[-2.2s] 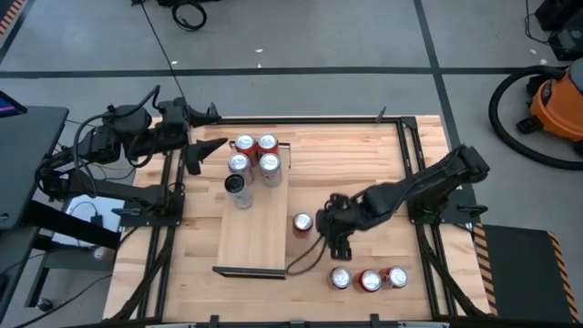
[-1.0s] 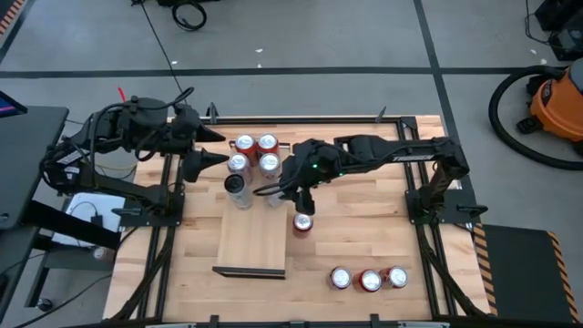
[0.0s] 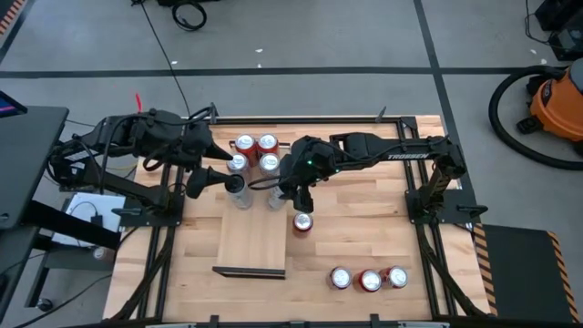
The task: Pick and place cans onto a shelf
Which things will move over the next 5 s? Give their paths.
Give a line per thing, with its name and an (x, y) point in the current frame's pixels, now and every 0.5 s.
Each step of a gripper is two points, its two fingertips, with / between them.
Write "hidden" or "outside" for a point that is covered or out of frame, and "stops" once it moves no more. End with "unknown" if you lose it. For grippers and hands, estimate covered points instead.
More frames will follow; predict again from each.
silver can with black top: (278, 194) (276, 197) (273, 200) (272, 196) (273, 194) (274, 194) (275, 194) (274, 194) (272, 194) (267, 194) (265, 194)
robot's left gripper: (232, 159)/(233, 179) (232, 159)/(234, 179) (242, 161)/(244, 181) (238, 162)/(239, 181) (236, 162)/(238, 181) (236, 162)/(238, 181) (236, 162)/(238, 182) (232, 163)/(233, 182) (229, 162)/(230, 182) (224, 162)/(225, 181) (220, 166)/(221, 184)
robot's right gripper: (280, 199)/(280, 180) (280, 202)/(280, 184) (272, 198)/(274, 180) (270, 203)/(271, 184) (272, 199)/(272, 180) (269, 201)/(269, 180) (262, 197)/(262, 175) (293, 197)/(293, 175) (284, 202)/(285, 188) (280, 202)/(281, 190) (299, 216)/(300, 202)

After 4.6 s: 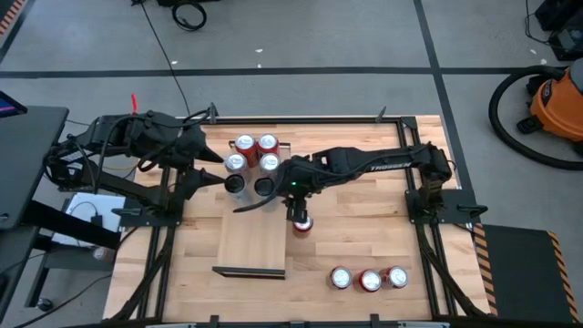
red soda can: (302, 225) (302, 225) (302, 225) (302, 225) (302, 225) (301, 224) (298, 220) (285, 220) (274, 219) stops
robot's right gripper: (283, 203)/(284, 190) (302, 220)/(303, 205) (301, 227)/(302, 204) (300, 232)/(302, 210) (301, 235)/(303, 213) (299, 232)/(300, 212) (298, 228)/(299, 206) (281, 225)/(282, 202) (278, 229)/(279, 206) (276, 230)/(277, 206) (271, 231)/(273, 207)

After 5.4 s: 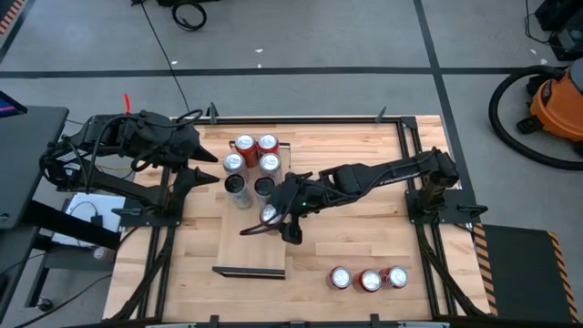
red soda can: (270, 218) (271, 219) (271, 219) (260, 218) (251, 216) (247, 214) stops
robot's left gripper: (217, 161)/(219, 180) (217, 161)/(219, 180) (203, 183)/(202, 200) (199, 192)/(197, 210) (212, 202)/(212, 223) (218, 191)/(221, 211) (206, 164)/(215, 182) (210, 150)/(219, 164) (219, 152)/(228, 166) (213, 154)/(221, 168) (217, 196)/(218, 210)
robot's right gripper: (270, 228)/(272, 204) (292, 224)/(293, 199) (291, 237)/(291, 217) (274, 233)/(274, 223) (264, 221)/(265, 211) (261, 216)/(263, 207) (278, 212)/(280, 203) (282, 198)/(285, 189) (282, 196)/(285, 187) (283, 197)/(286, 187) (269, 226)/(269, 216)

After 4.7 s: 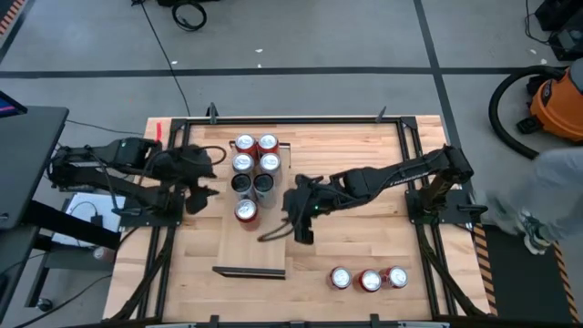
robot's left gripper: (216, 174)/(219, 190) (218, 202)/(219, 216) (220, 209)/(221, 224) (221, 209)/(222, 224) (224, 200)/(228, 215) (221, 194)/(227, 209) (222, 204)/(226, 219) (222, 197)/(226, 212) (216, 194)/(222, 209) (214, 187)/(218, 204) (215, 185)/(217, 203)
robot's right gripper: (281, 217)/(282, 207) (266, 227)/(266, 217) (259, 231)/(259, 221) (255, 218)/(255, 208) (256, 228)/(256, 218) (257, 223)/(258, 213) (254, 217)/(256, 208) (250, 222)/(251, 214) (252, 226)/(252, 218) (267, 217)/(268, 208) (275, 205)/(278, 192)

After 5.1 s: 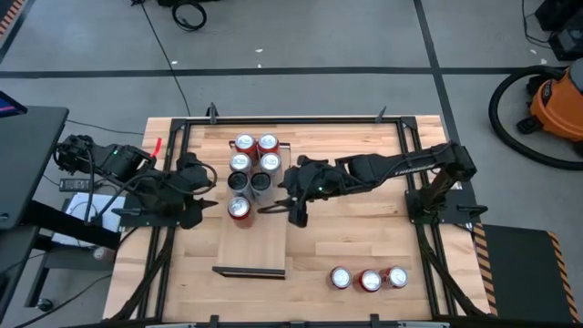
robot's left gripper: (215, 185)/(217, 203) (215, 187)/(217, 204) (212, 171)/(213, 189) (204, 169)/(202, 189) (203, 169)/(202, 188) (203, 162)/(203, 181) stops
robot's right gripper: (275, 204)/(278, 188) (314, 240)/(315, 225) (318, 258)/(320, 241) (345, 279)/(349, 263) (368, 295)/(369, 271) (371, 289)/(366, 266) (370, 290)/(366, 267) (369, 292)/(365, 269) (363, 297)/(359, 273) (366, 295)/(359, 269) (365, 294)/(362, 269)

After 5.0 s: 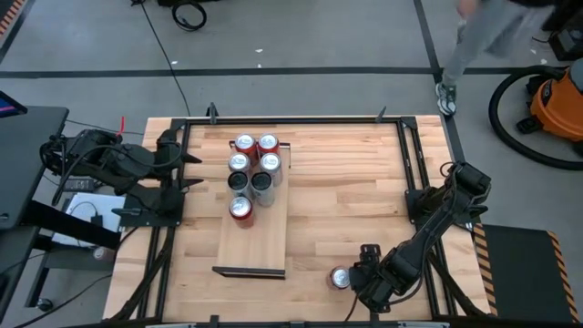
red soda can: hidden hidden (337, 241) hidden hidden (328, 220) (327, 221) (325, 224) (319, 228) (313, 231) (314, 231)
robot's right gripper: (365, 294)/(362, 269) (362, 277)/(359, 256) (345, 245)/(341, 225) (329, 232)/(327, 210) (320, 224)/(321, 200) (335, 216)/(338, 194) (343, 231)/(343, 209) (334, 231)/(335, 210) (320, 236)/(321, 216) (315, 242)/(314, 221) (315, 241)/(314, 220)

